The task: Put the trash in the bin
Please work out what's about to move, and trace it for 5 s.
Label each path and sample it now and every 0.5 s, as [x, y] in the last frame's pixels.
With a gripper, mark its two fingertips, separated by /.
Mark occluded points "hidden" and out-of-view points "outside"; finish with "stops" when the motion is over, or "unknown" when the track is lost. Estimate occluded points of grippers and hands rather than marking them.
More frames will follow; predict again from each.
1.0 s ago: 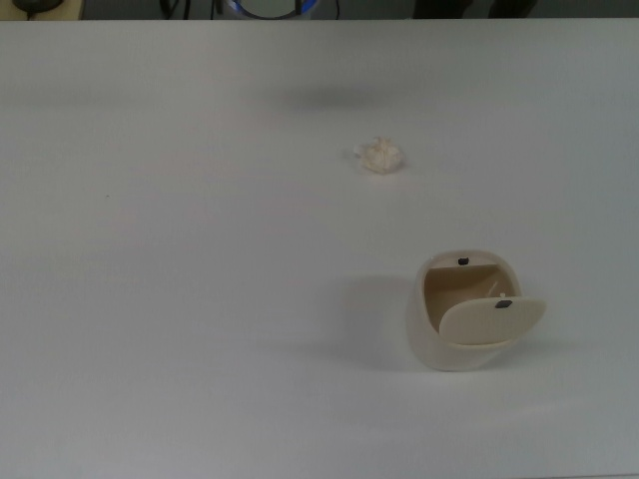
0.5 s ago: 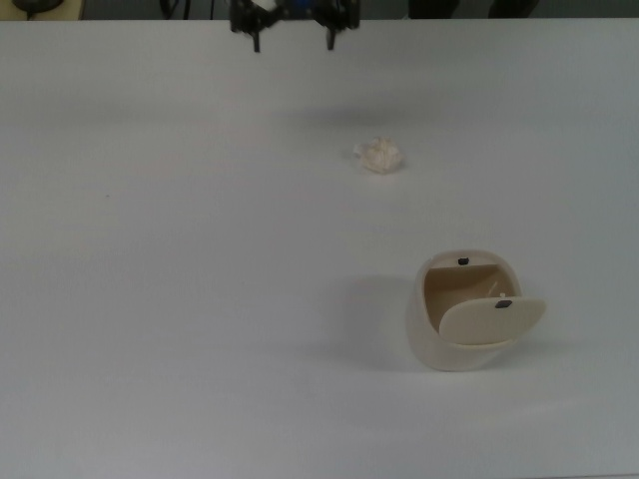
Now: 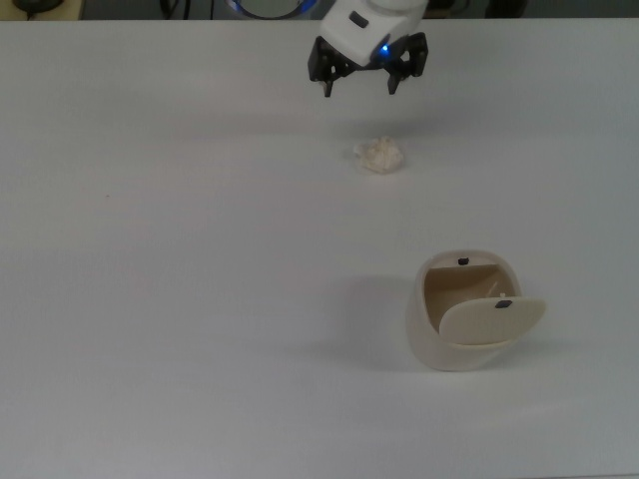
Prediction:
crumpled white paper ball: [379, 156] [379, 156] [379, 155] [380, 161] [398, 173] [435, 182] [462, 227] [461, 283] hidden [456, 303] [456, 303]
gripper: [331, 93]/[390, 91] [357, 136]/[407, 139] [361, 148]/[402, 151] [374, 157]/[390, 159] [389, 167]/[406, 169] [431, 167]/[445, 170] [460, 230]/[473, 234] [463, 257]/[502, 270] [444, 236]/[514, 260] [390, 157]/[458, 170] [264, 110]/[335, 118]

